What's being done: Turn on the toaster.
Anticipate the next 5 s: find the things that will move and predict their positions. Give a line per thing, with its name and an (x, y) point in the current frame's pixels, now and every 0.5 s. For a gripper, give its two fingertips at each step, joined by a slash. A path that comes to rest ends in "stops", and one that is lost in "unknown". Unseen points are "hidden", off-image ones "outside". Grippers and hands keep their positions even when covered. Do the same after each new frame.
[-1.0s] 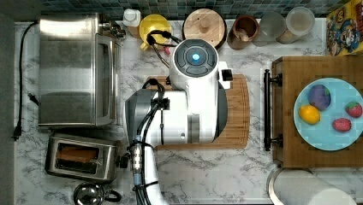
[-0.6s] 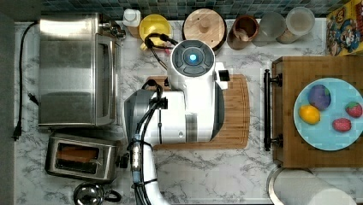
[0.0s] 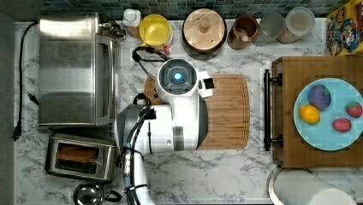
gripper: (178, 104)/(173, 101) (160, 119)/(155, 116) (152, 131)/(148, 129) (140, 152)/(134, 151) (126, 164)/(121, 163) (130, 160)/(124, 159) (133, 165)/(128, 165) (134, 164)/(129, 164) (134, 163)/(129, 162) (138, 157)/(133, 156) (138, 156)/(134, 156)

